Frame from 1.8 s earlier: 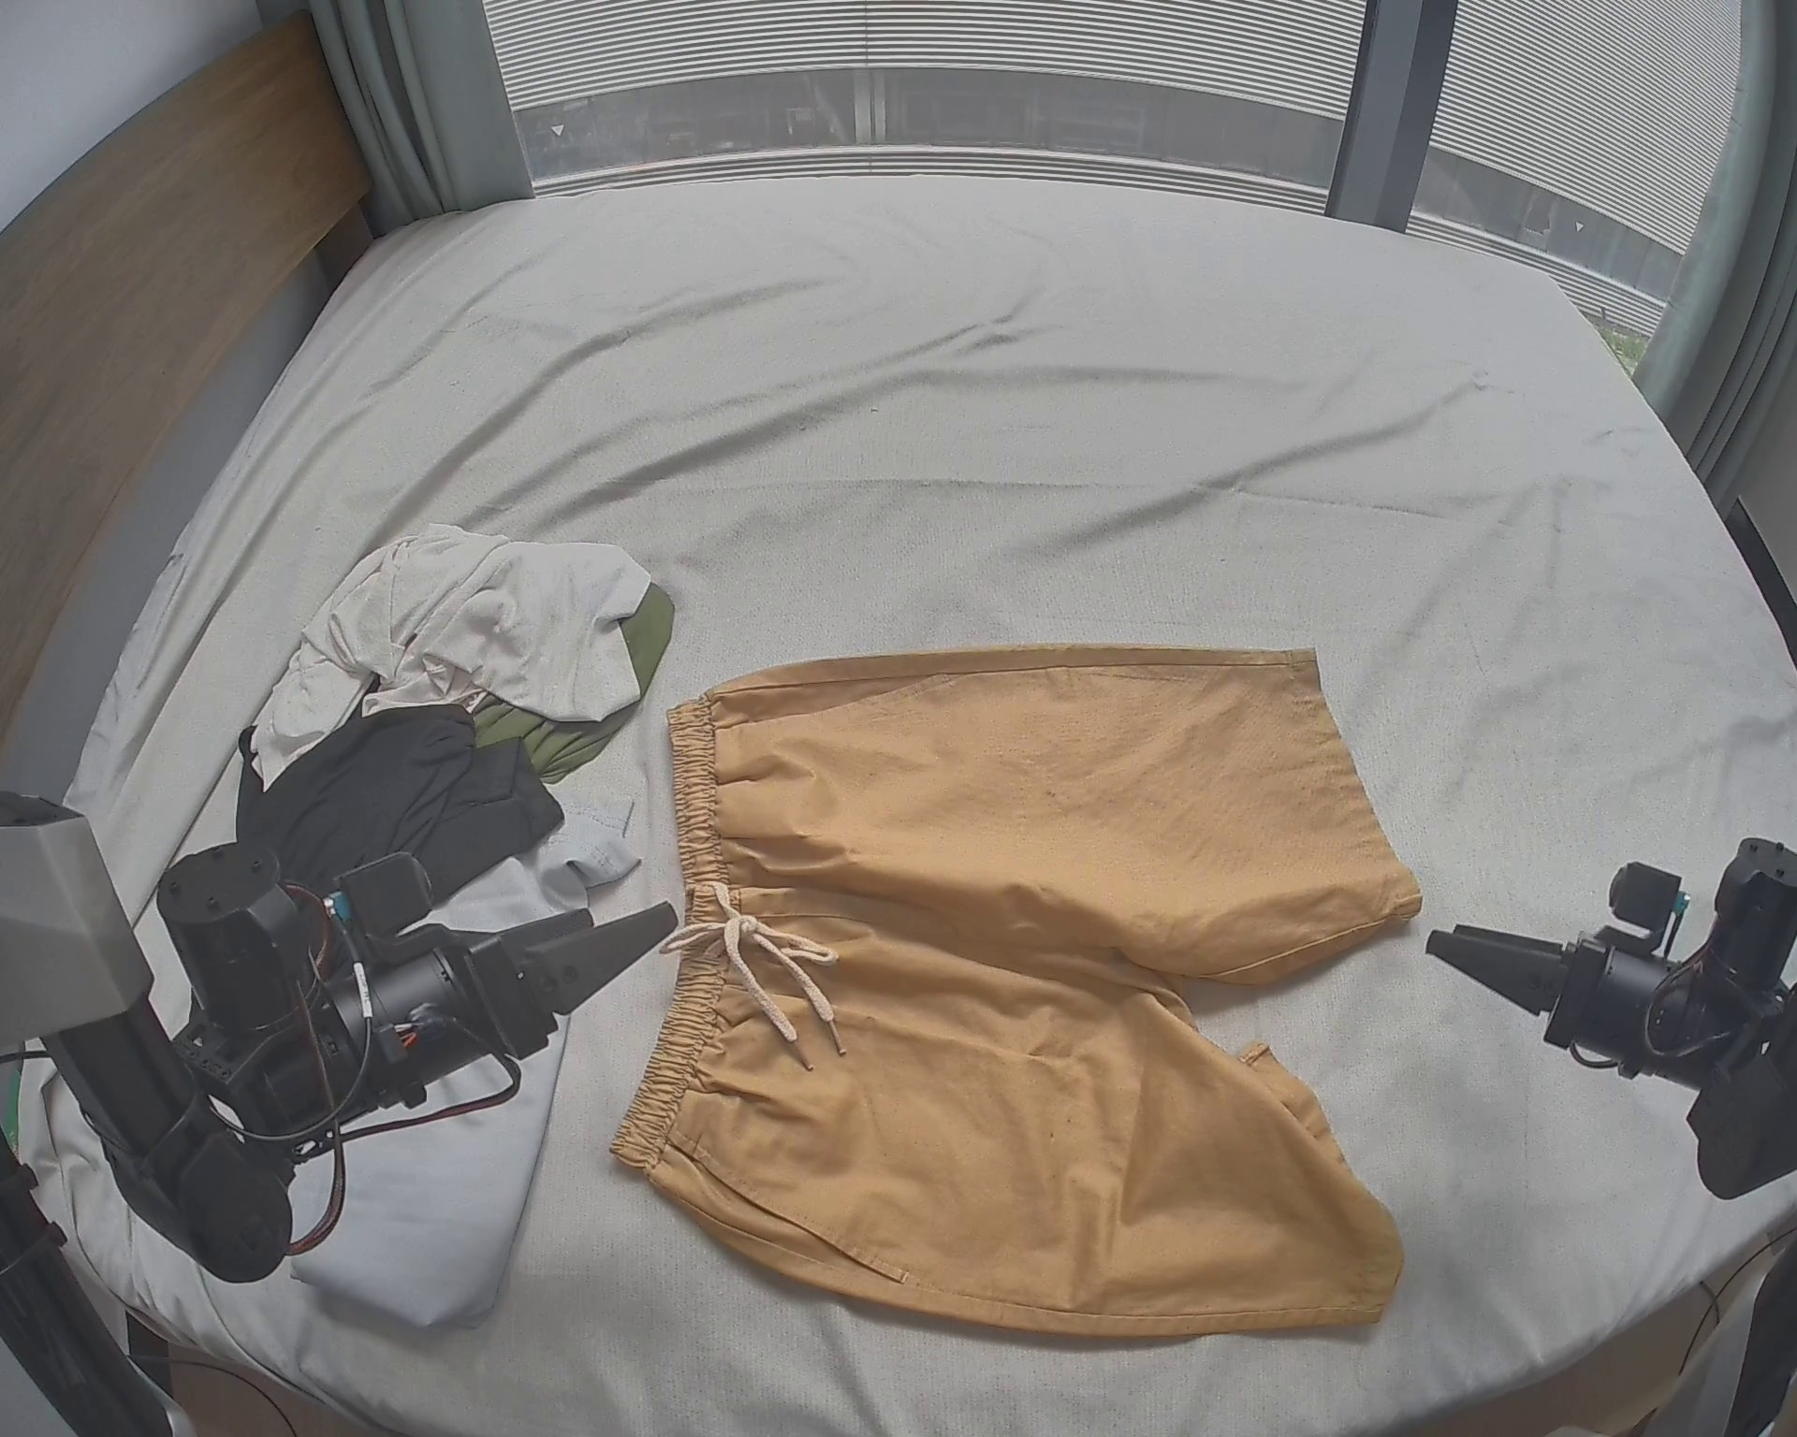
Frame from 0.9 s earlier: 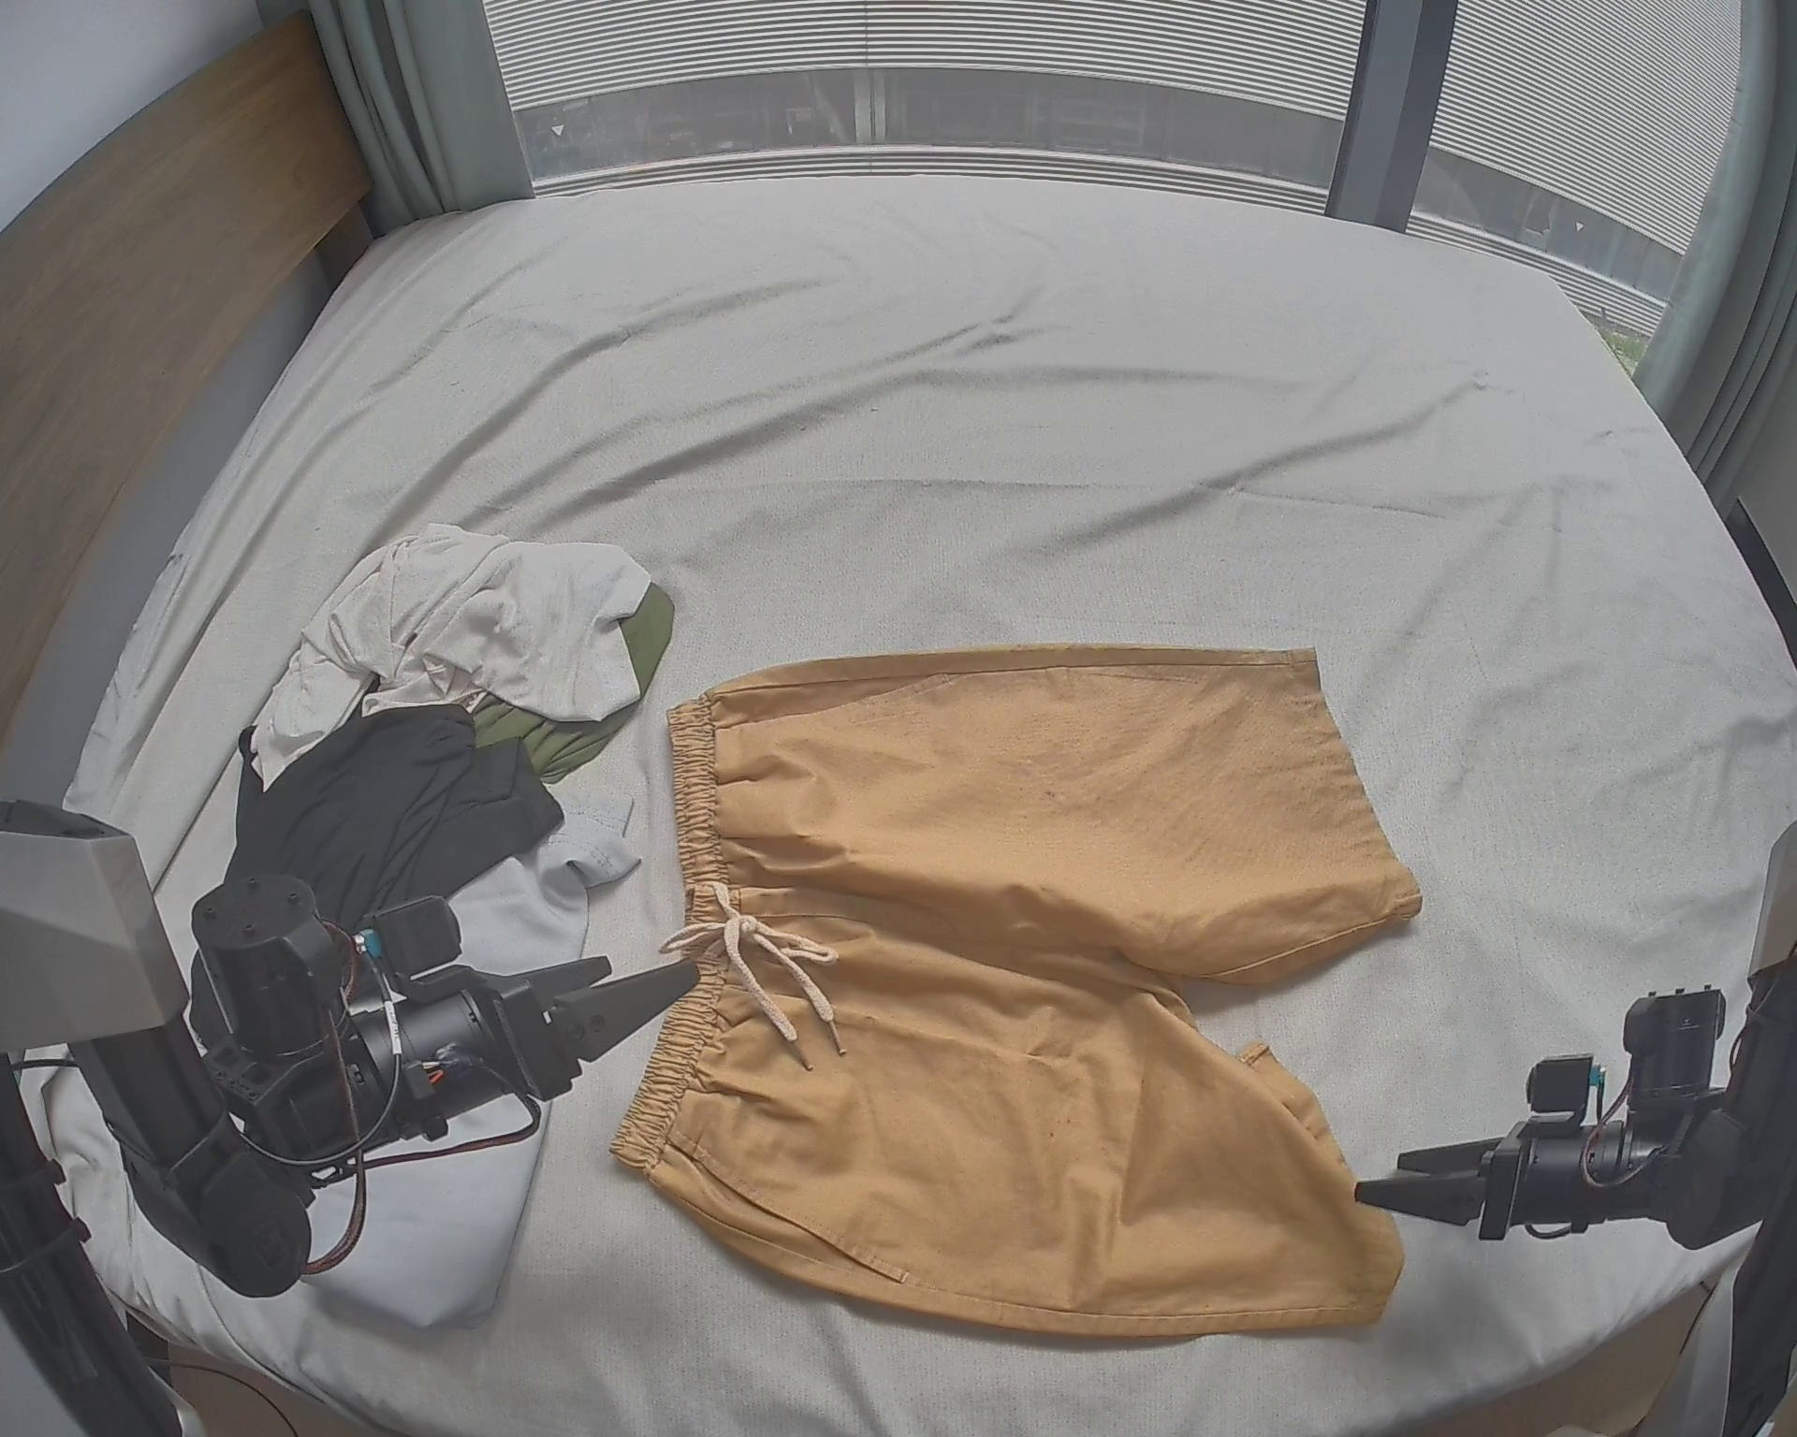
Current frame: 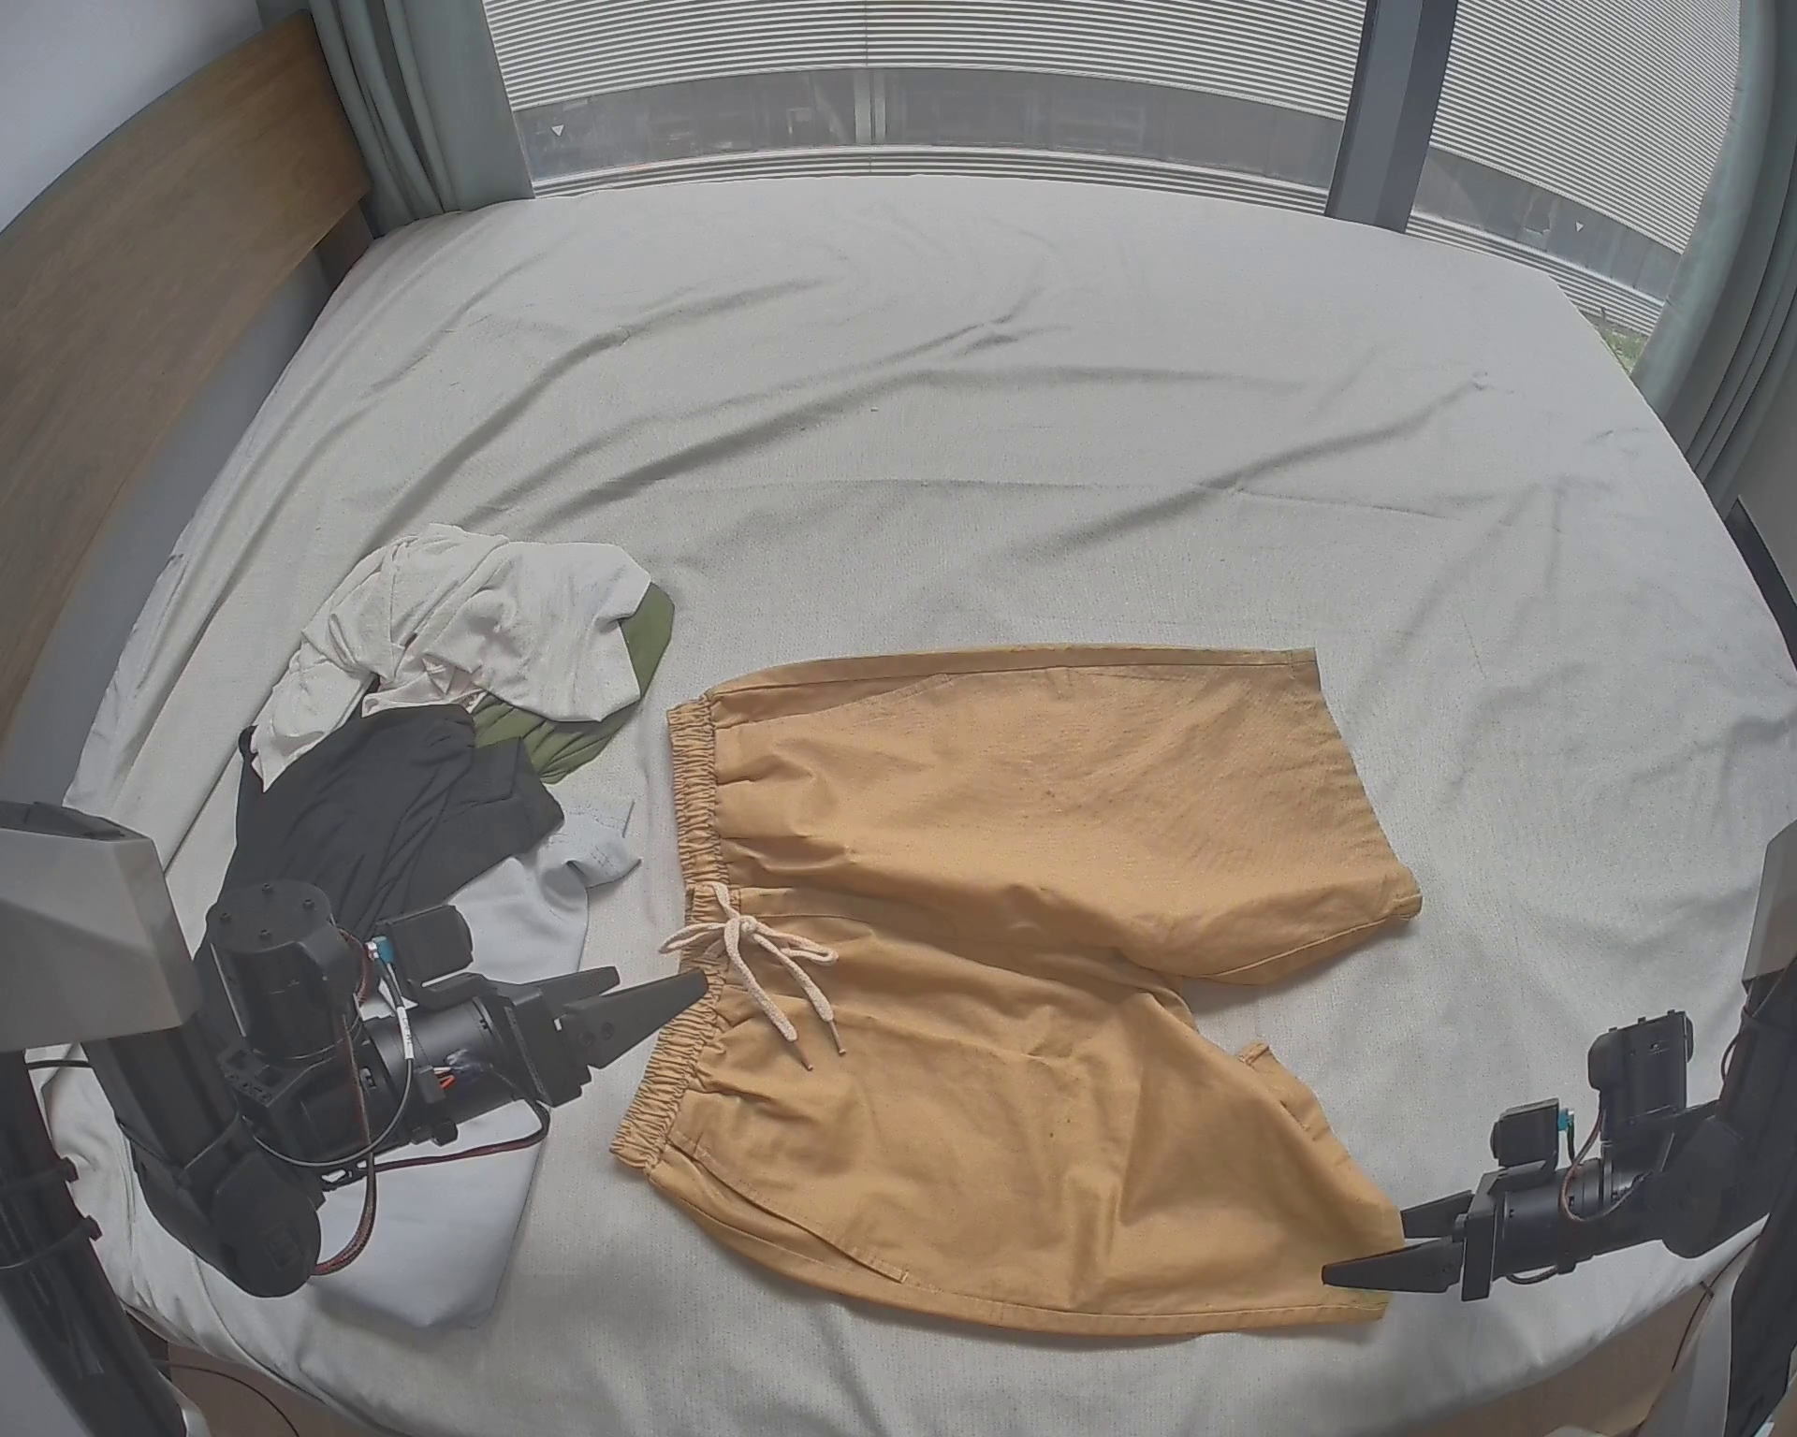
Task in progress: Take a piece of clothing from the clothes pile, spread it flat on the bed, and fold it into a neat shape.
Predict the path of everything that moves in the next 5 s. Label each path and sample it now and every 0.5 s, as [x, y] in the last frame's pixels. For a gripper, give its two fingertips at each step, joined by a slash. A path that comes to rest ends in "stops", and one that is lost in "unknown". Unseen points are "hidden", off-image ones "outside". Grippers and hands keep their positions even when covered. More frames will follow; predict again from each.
robot's right gripper: [1323, 1267]/[1361, 1224] [1288, 1205]/[1304, 1170] [1232, 1250]/[1254, 1197] [1127, 1210]/[1173, 1161] [1204, 1204]/[1262, 1174] [1256, 1182]/[1321, 1121] [1294, 1178]/[1363, 1101] [1274, 1208]/[1342, 1125] [1232, 1217]/[1298, 1124] [1172, 1221]/[1243, 1113] [1119, 1185]/[1200, 1079]

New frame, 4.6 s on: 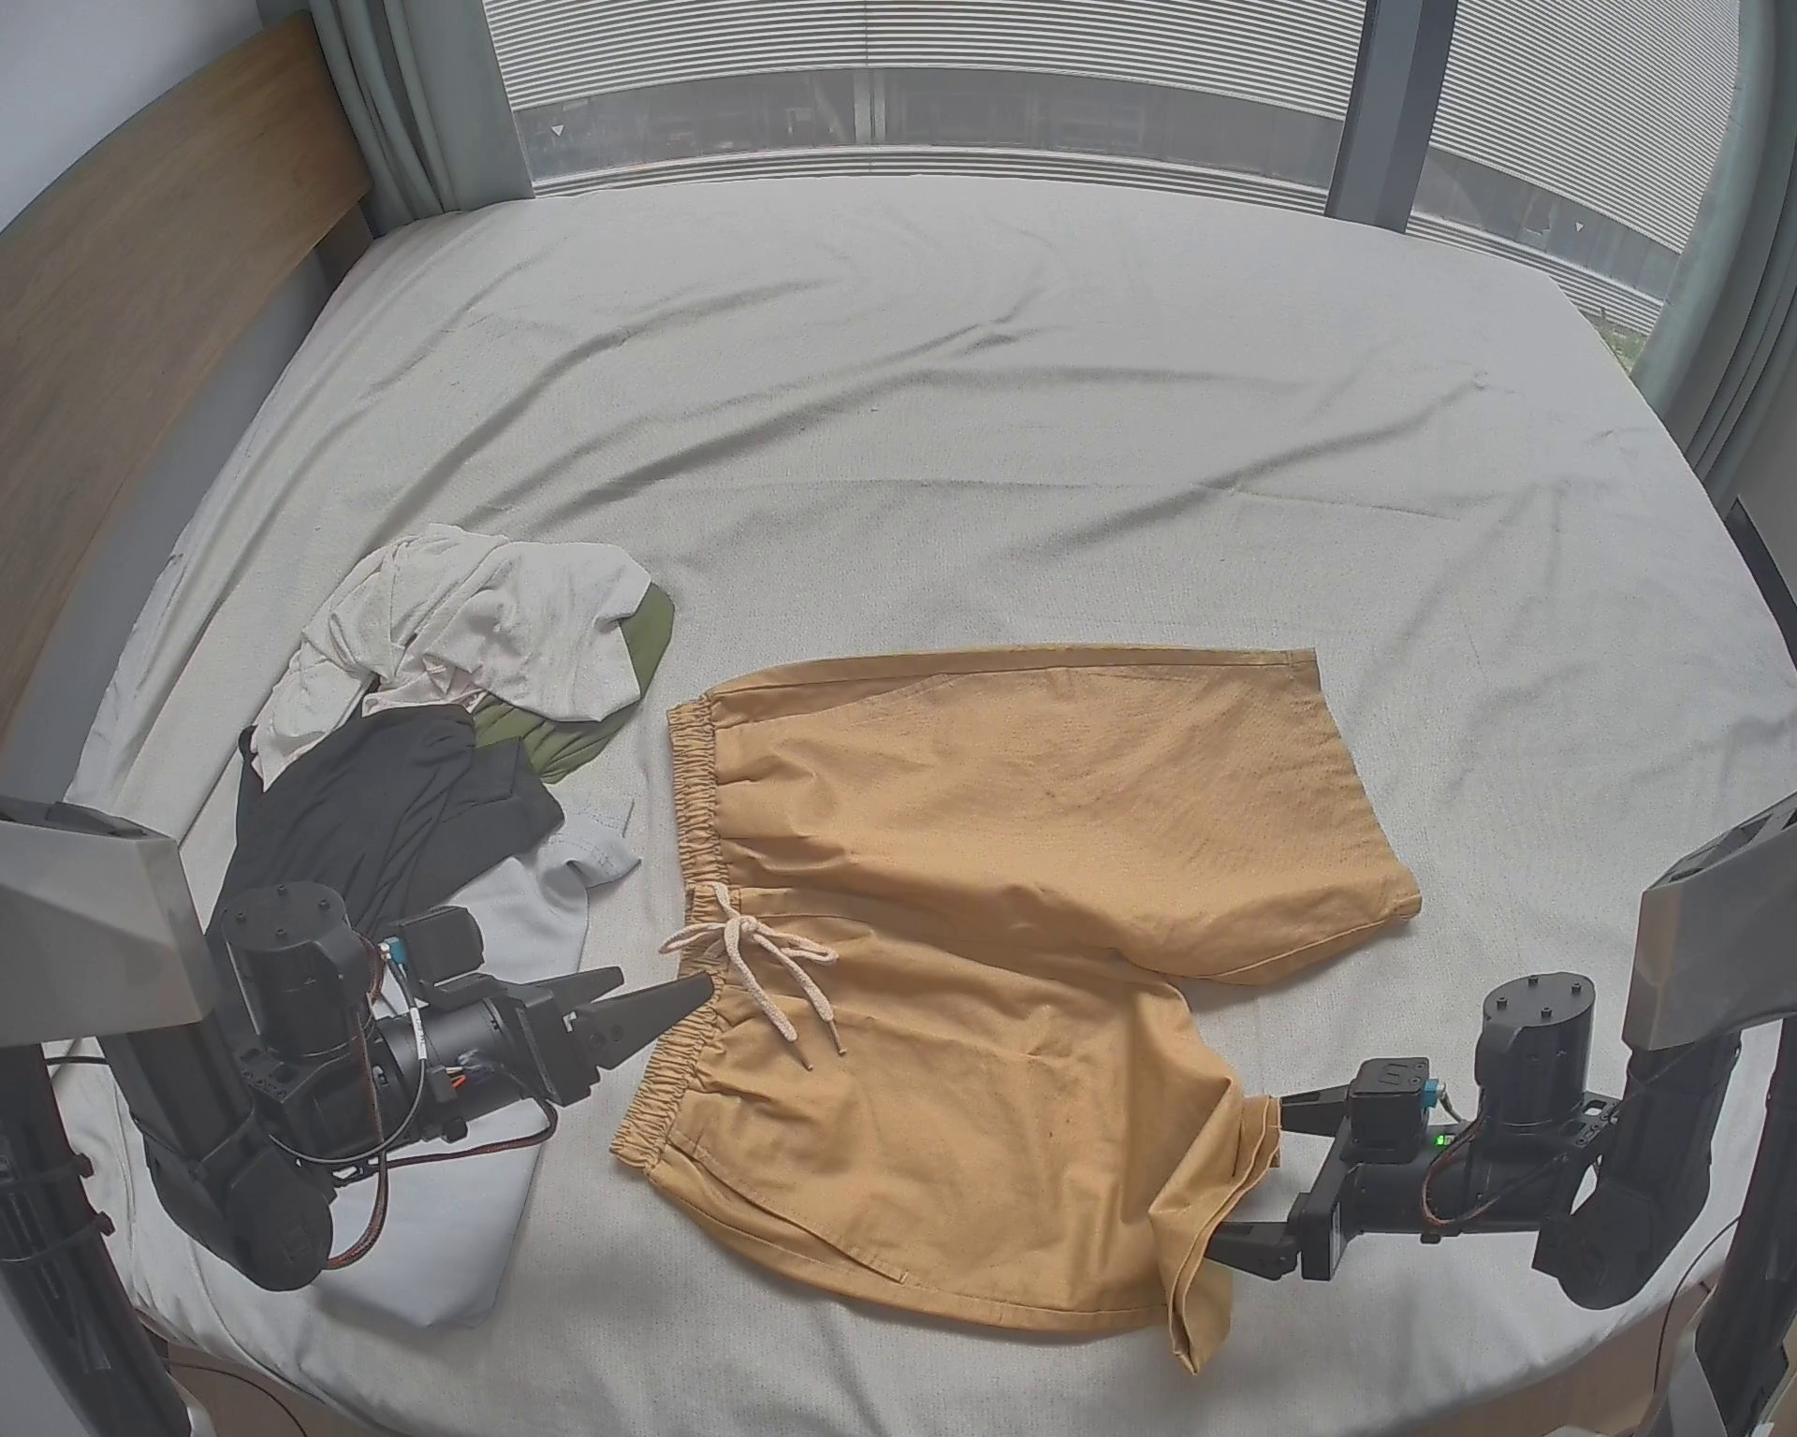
robot's right gripper: [1160, 1218]/[1233, 1109] [1108, 1191]/[1189, 1083] [1172, 1156]/[1258, 1062] [1249, 1194]/[1334, 1107] [1241, 1198]/[1324, 1113] [1273, 1151]/[1278, 1147] [1339, 1056]/[1343, 1052] [1379, 961]/[1384, 957] [1399, 937]/[1403, 934] [1391, 931]/[1454, 895] [1466, 906]/[1552, 871]

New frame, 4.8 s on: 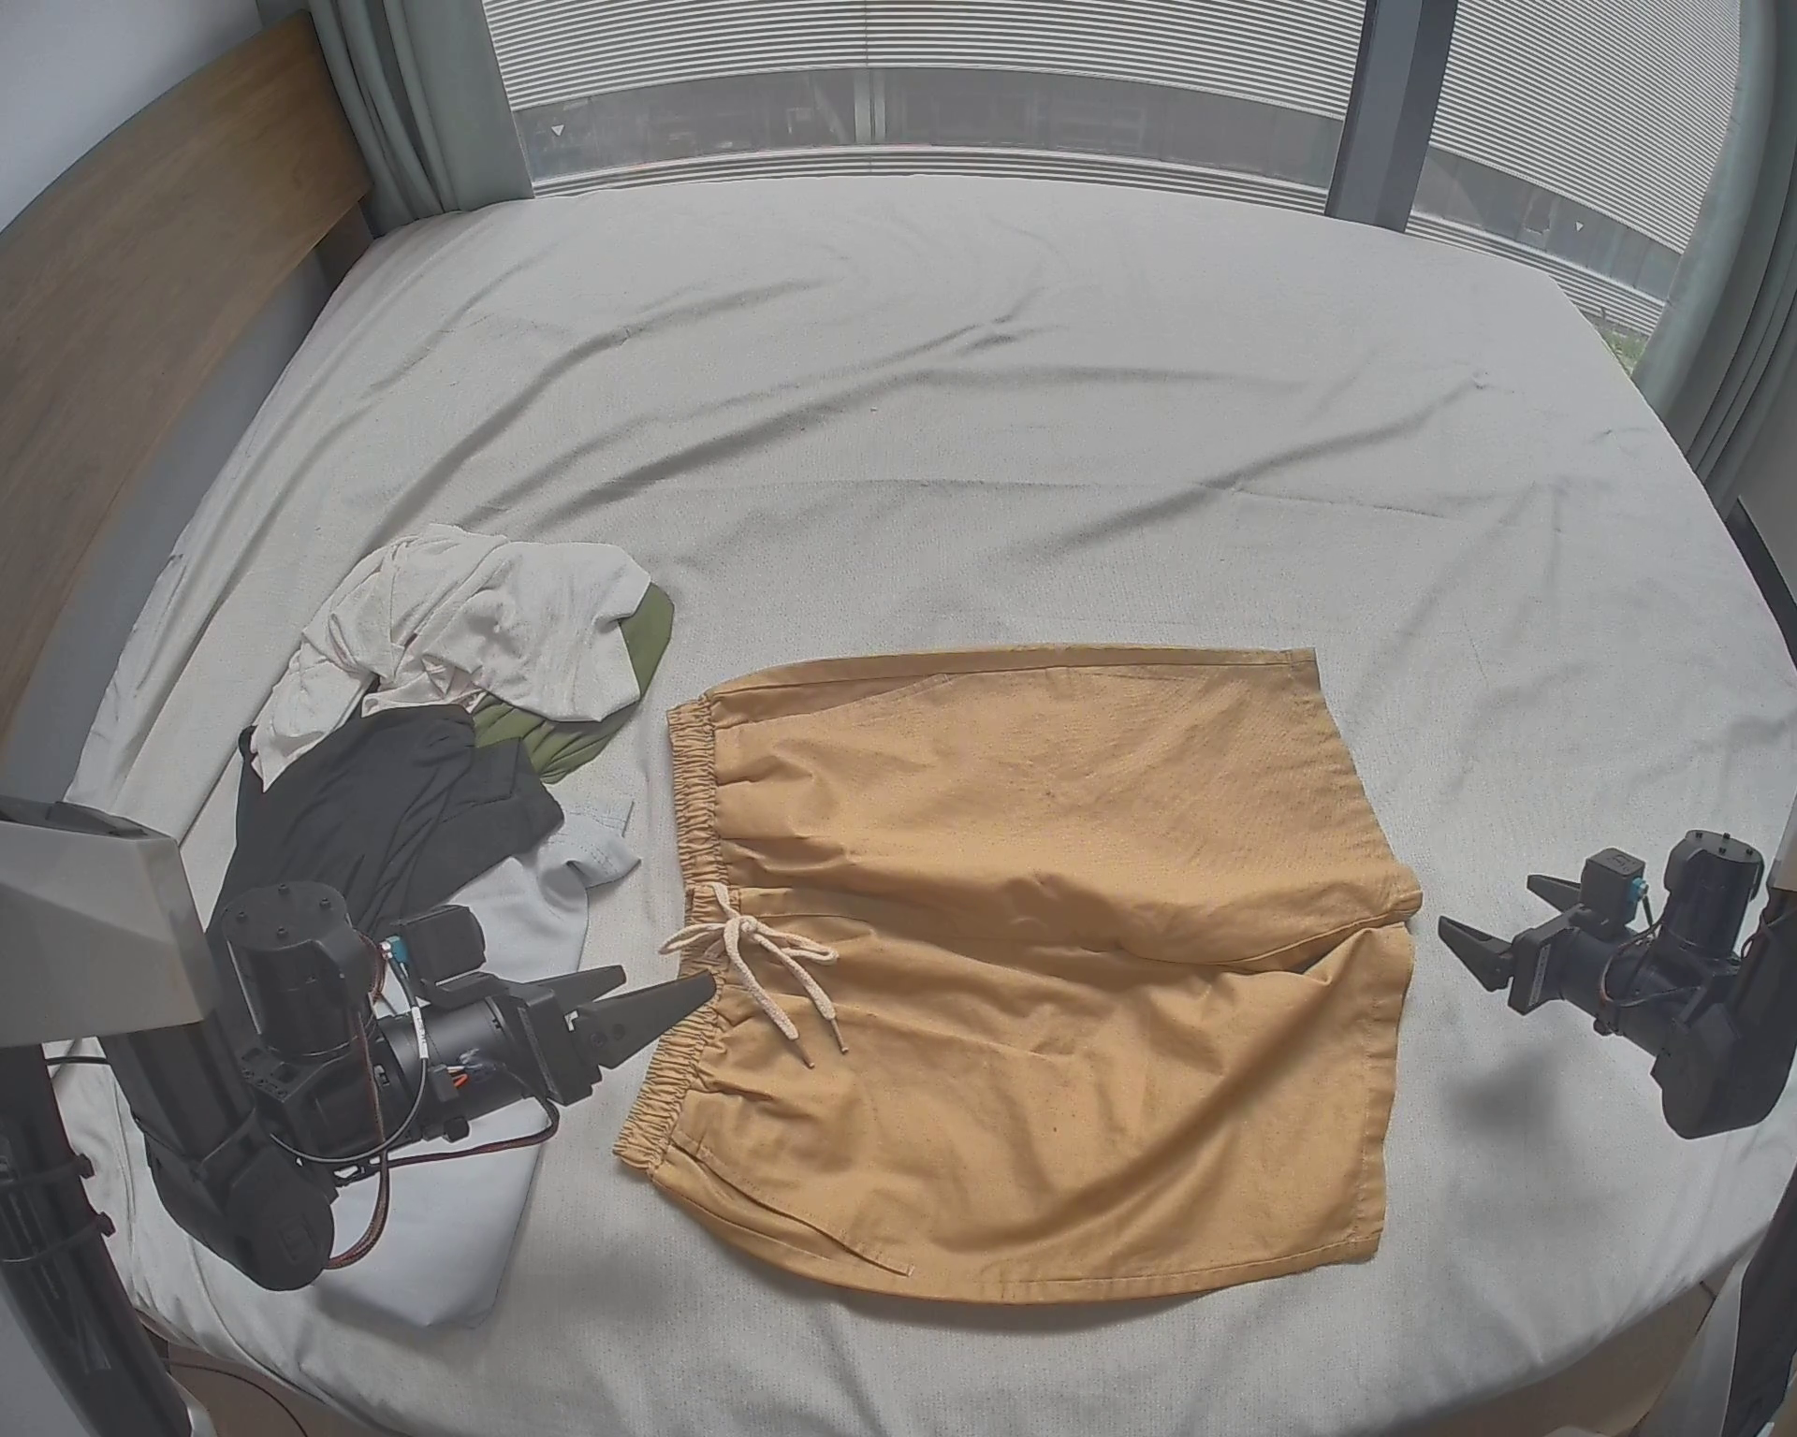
robot's left gripper: [619, 970]/[705, 981] [614, 1007]/[700, 1017] [583, 1110]/[673, 1108] [604, 1126]/[690, 1114] [668, 1134]/[675, 1133] [670, 1120]/[677, 1119] [677, 1116]/[685, 1115] [677, 1115]/[685, 1115] [676, 1111]/[684, 1111] [676, 1116]/[684, 1115] [674, 1231]/[682, 1231]
robot's right gripper: [1453, 913]/[1540, 875] [1414, 948]/[1491, 920] [1375, 998]/[1440, 974] [1368, 1008]/[1435, 977] [1372, 1015]/[1439, 984] [1337, 1145]/[1405, 1120] [1336, 1237]/[1410, 1216] [1317, 1230]/[1398, 1209] [1317, 1240]/[1348, 1233] [1349, 1222]/[1354, 1221] [1395, 1232]/[1400, 1231]

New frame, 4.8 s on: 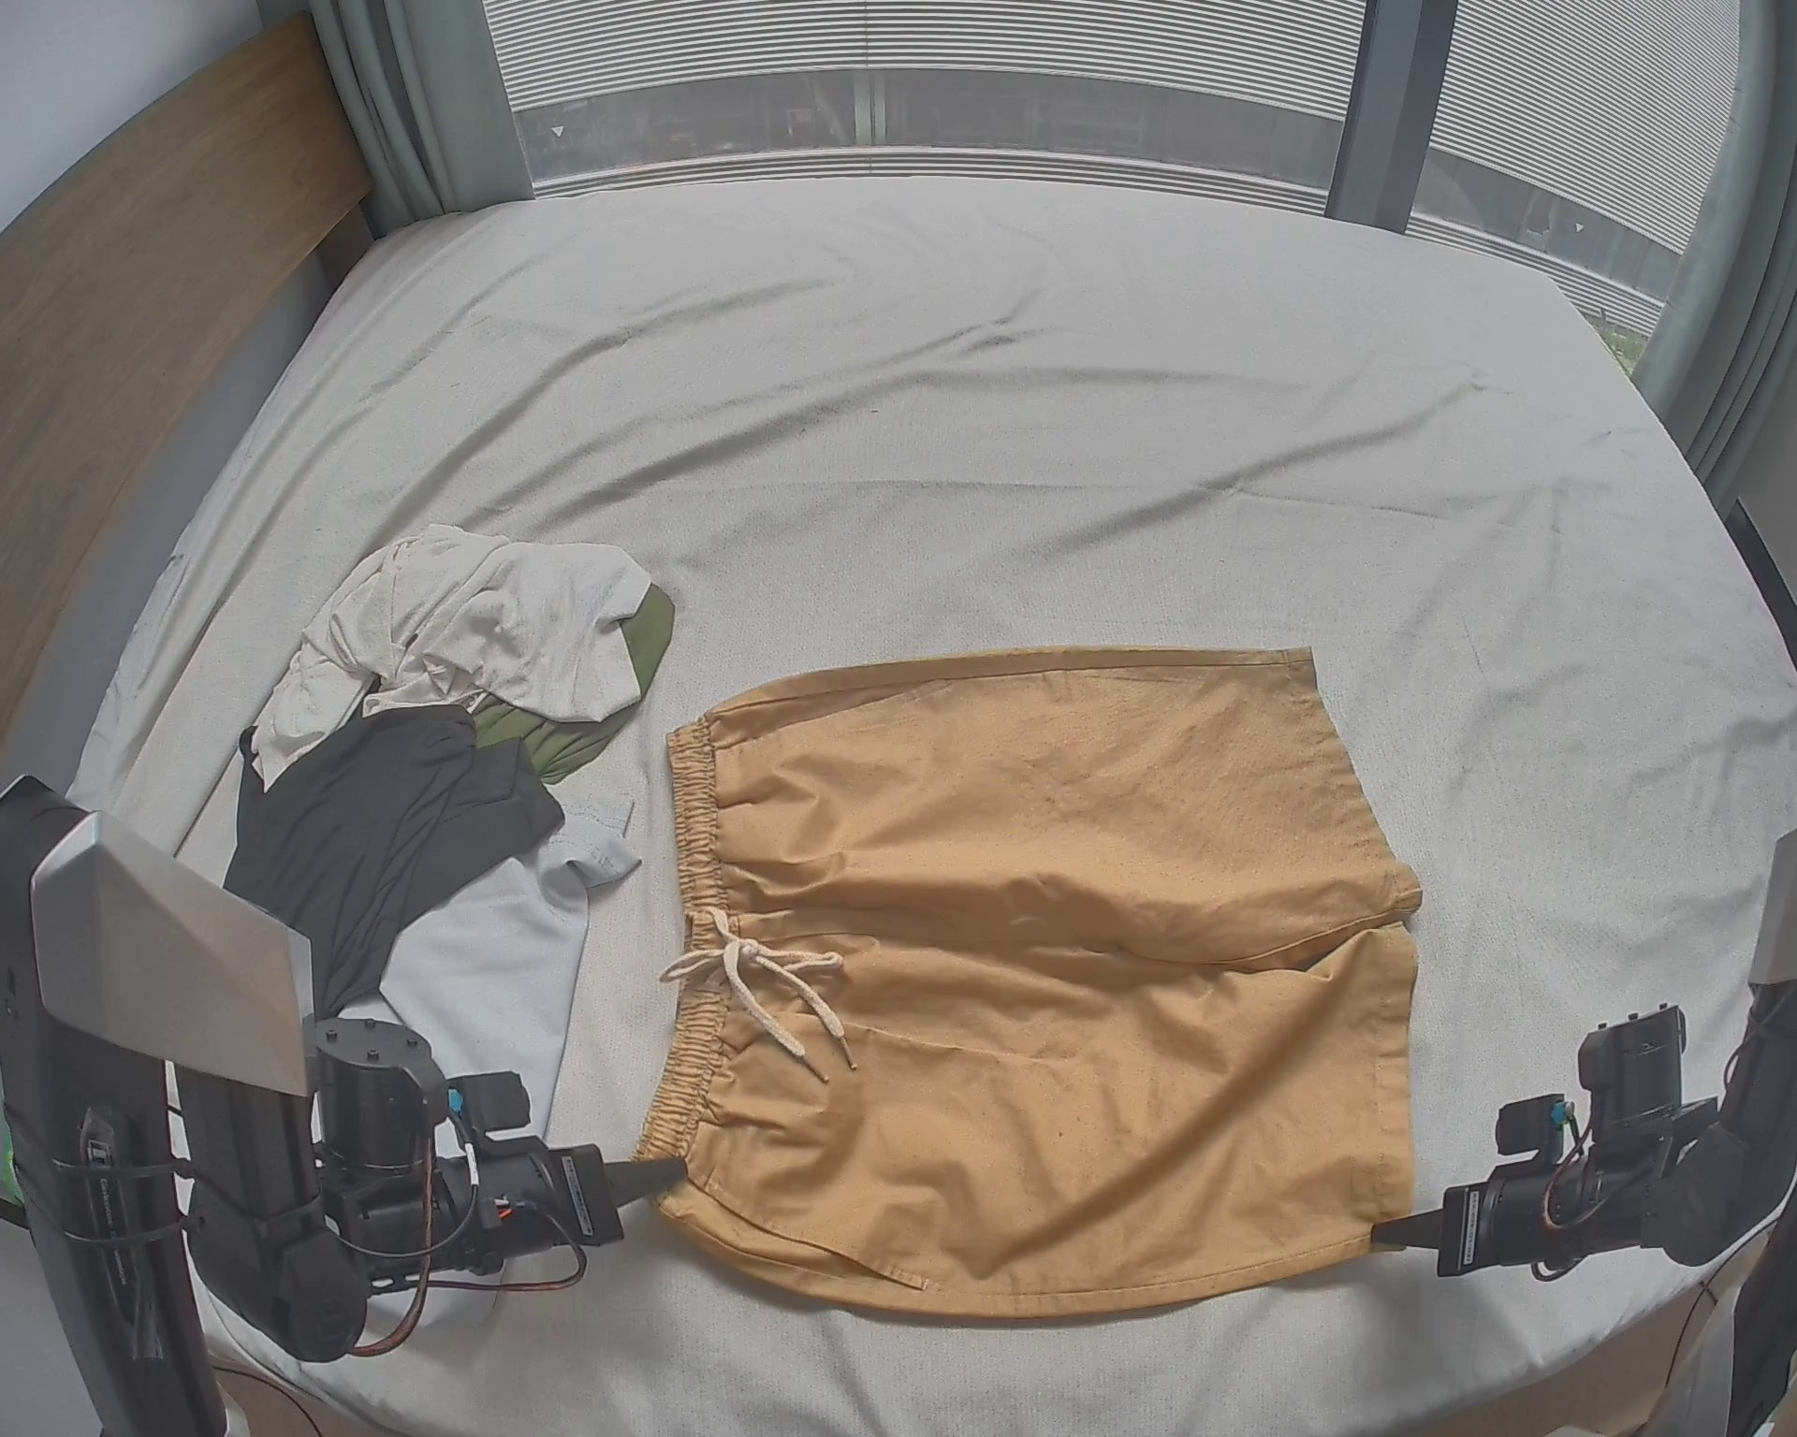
tan drawstring shorts: [1047, 977] [1056, 996] [1064, 1016] [1067, 1039] [1050, 1067] [1042, 1033] [1052, 976] [1064, 932] [1056, 907] [1047, 895] [1043, 889]
robot's left gripper: [673, 1178]/[680, 1178] [677, 1235]/[685, 1235] [672, 1226]/[680, 1226] [663, 1265]/[671, 1266] [643, 1302]/[650, 1305] [653, 1220]/[660, 1222] [667, 1141]/[675, 1142] [677, 1092]/[685, 1092] [648, 1025]/[656, 1023] [632, 994]/[639, 991] [624, 959]/[630, 956]
robot's right gripper: [1380, 1229]/[1385, 1228] [1404, 1263]/[1410, 1261] [1420, 1291]/[1425, 1289] [1433, 1325]/[1438, 1323] [1442, 1329]/[1448, 1326] [1474, 1124]/[1479, 1123] [1494, 920]/[1498, 921] [1470, 787]/[1475, 789] [1451, 731]/[1456, 734] [1438, 698]/[1442, 701] [1425, 670]/[1430, 673]

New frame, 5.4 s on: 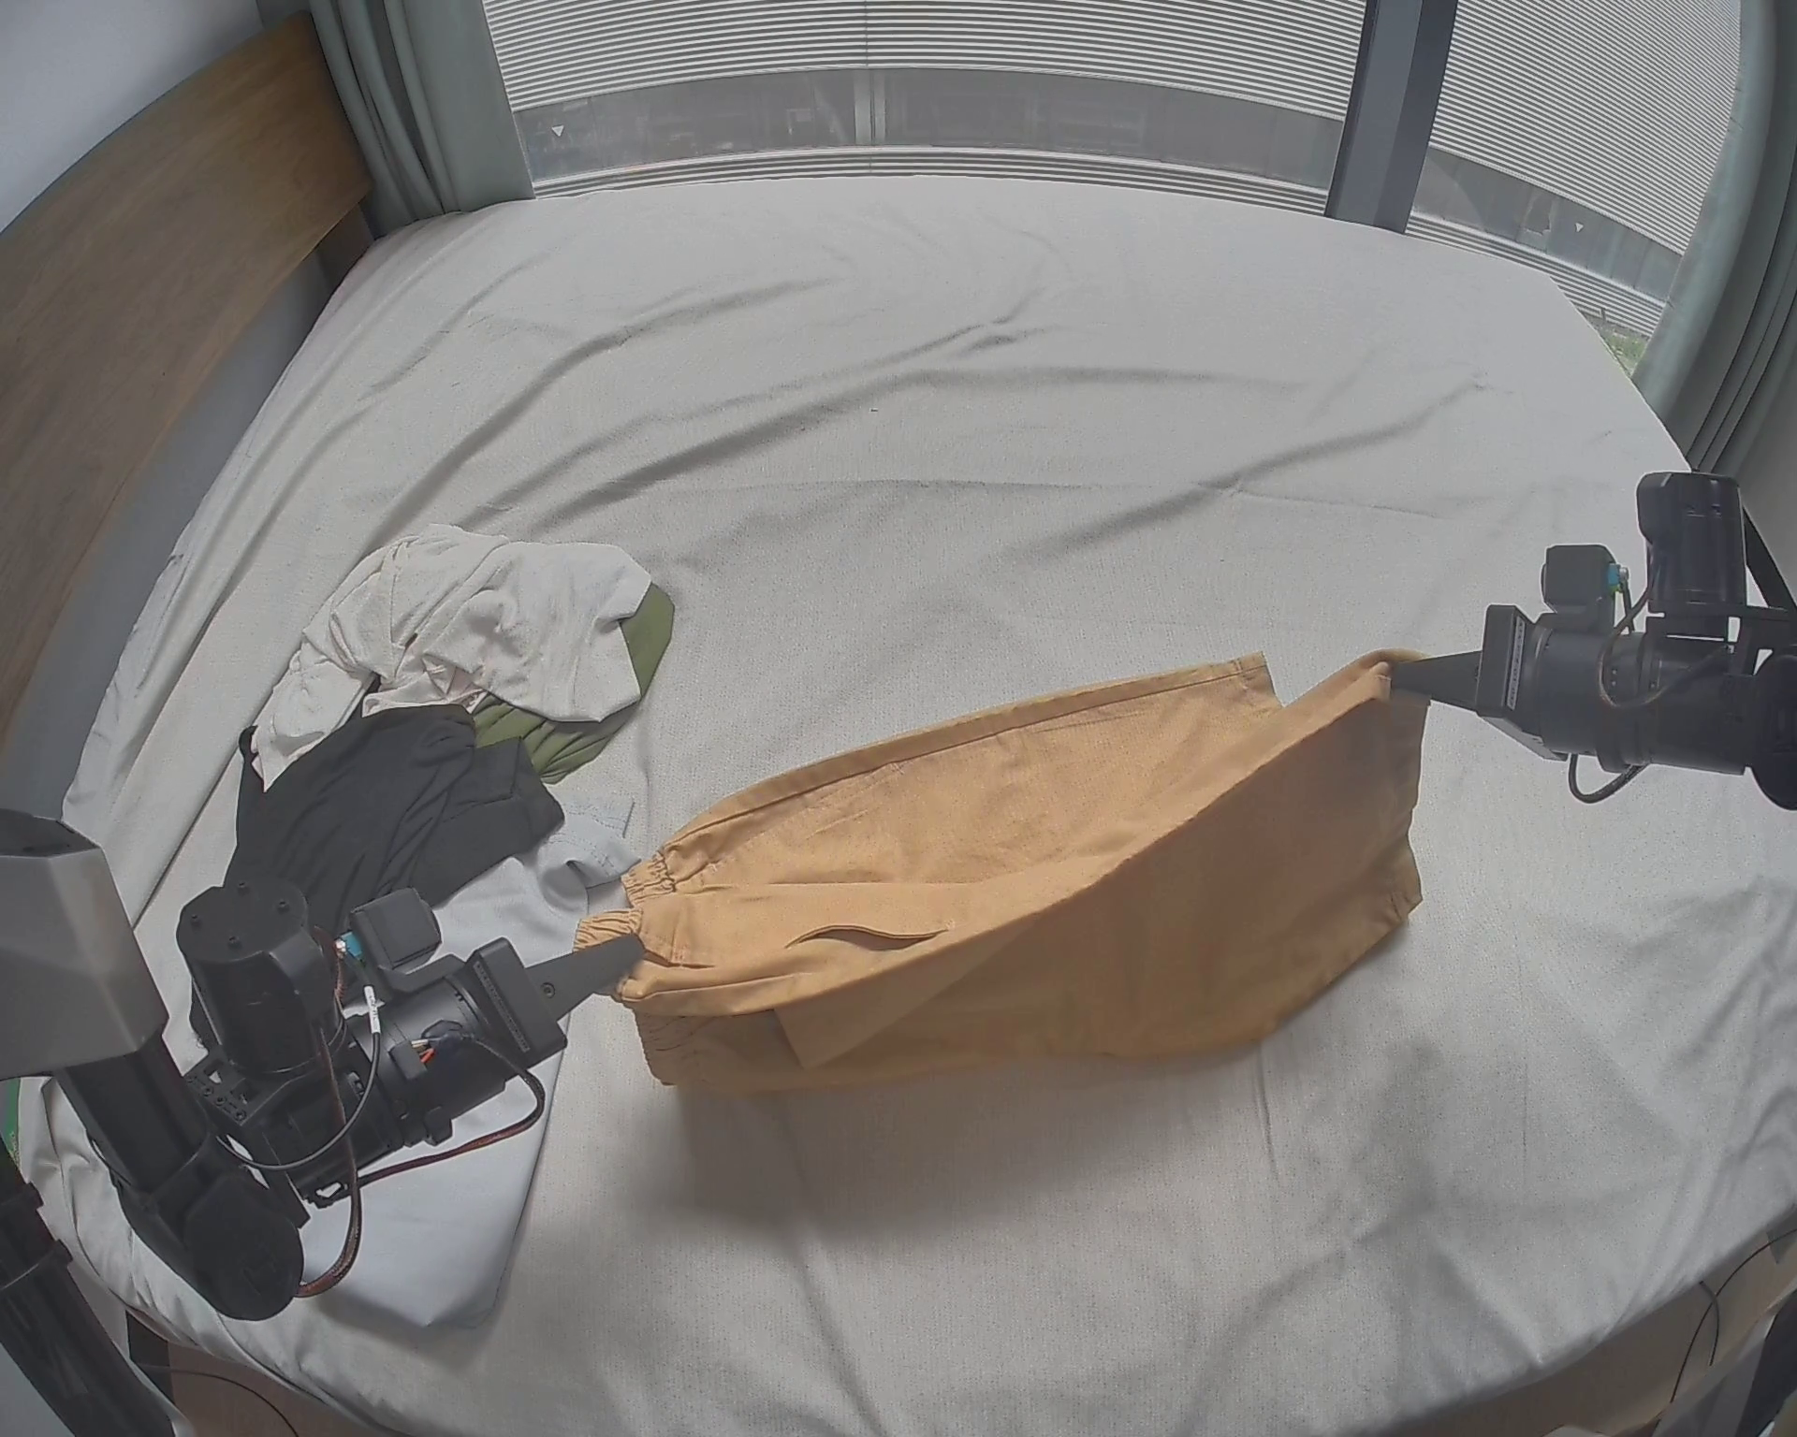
robot's left gripper: [628, 947]/[634, 943] [612, 937]/[618, 933] [623, 931]/[628, 926] [578, 913]/[649, 850] [581, 922]/[651, 860] [625, 976]/[705, 938] [635, 995]/[718, 962] stops
robot's right gripper: [1393, 672]/[1399, 675] [1359, 667]/[1365, 670] [1344, 667]/[1350, 669] [1297, 642]/[1387, 684] [1316, 697]/[1404, 749] [1350, 875]/[1437, 924] [1354, 914]/[1438, 964] [1324, 905]/[1403, 961] [1288, 871]/[1362, 935] [1241, 839]/[1307, 906] [1245, 897]/[1266, 917]

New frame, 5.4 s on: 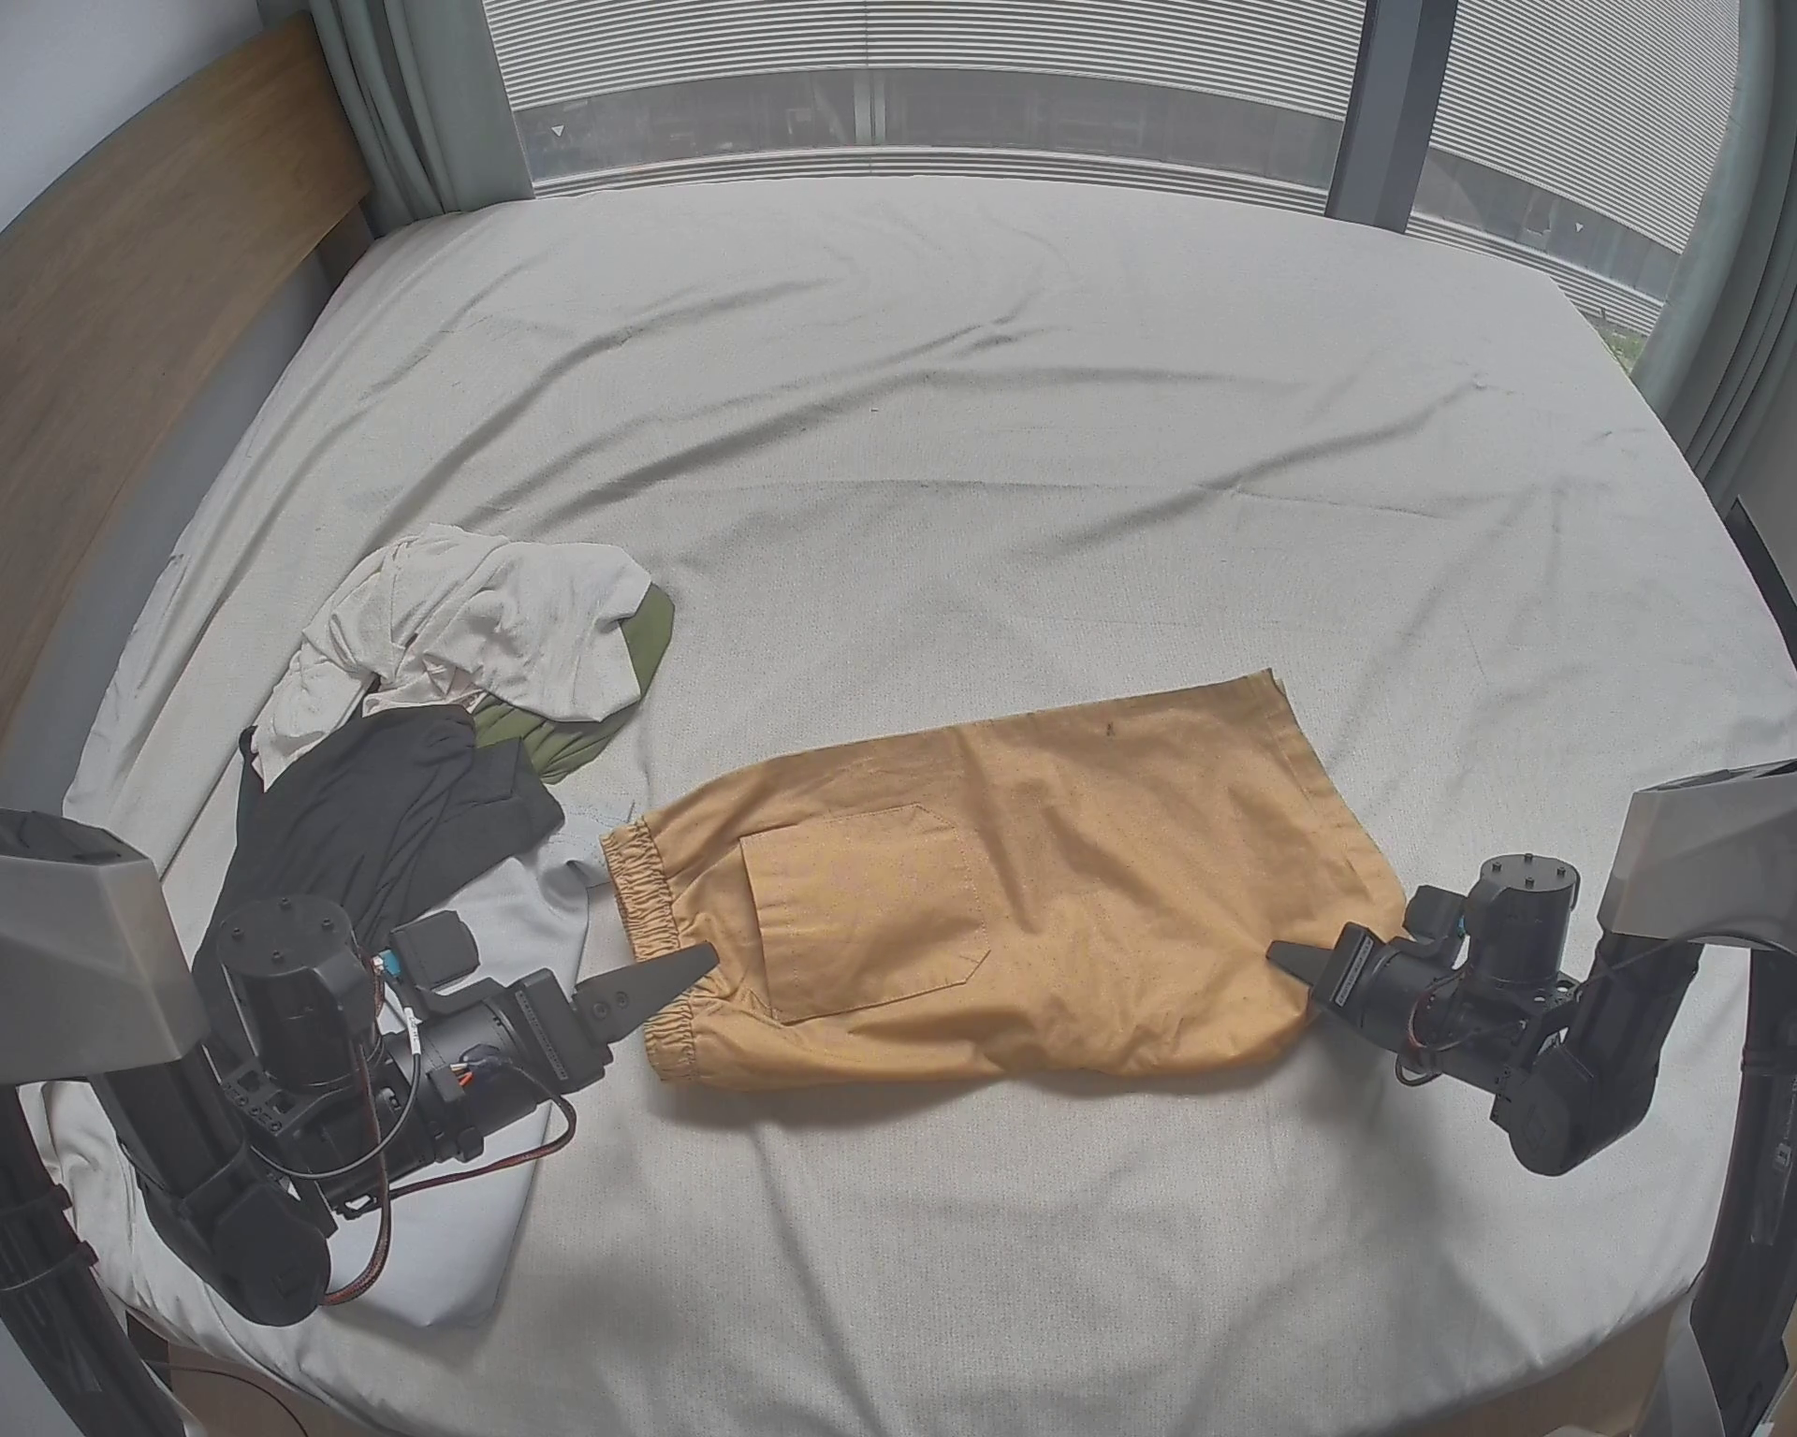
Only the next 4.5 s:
tan drawstring shorts: [1019, 898] [1045, 946] [1082, 993] [1096, 1013] stops
robot's left gripper: [626, 990]/[708, 954] [627, 1001]/[709, 965] [633, 1021]/[716, 986] [638, 1033]/[721, 998] [637, 1033]/[721, 998] [643, 1042]/[728, 1008] [658, 1073]/[746, 1043] [710, 1097]/[801, 1072] [752, 1045]/[831, 1001] [765, 1030]/[811, 999]
robot's right gripper: [1277, 954]/[1282, 957] [1302, 1044]/[1307, 1045] [1342, 1098]/[1347, 1098] [1344, 1117]/[1370, 1120] [1427, 1033]/[1503, 1064] [1463, 777]/[1512, 813] [1386, 633]/[1416, 655] [1406, 606]/[1431, 637] stops

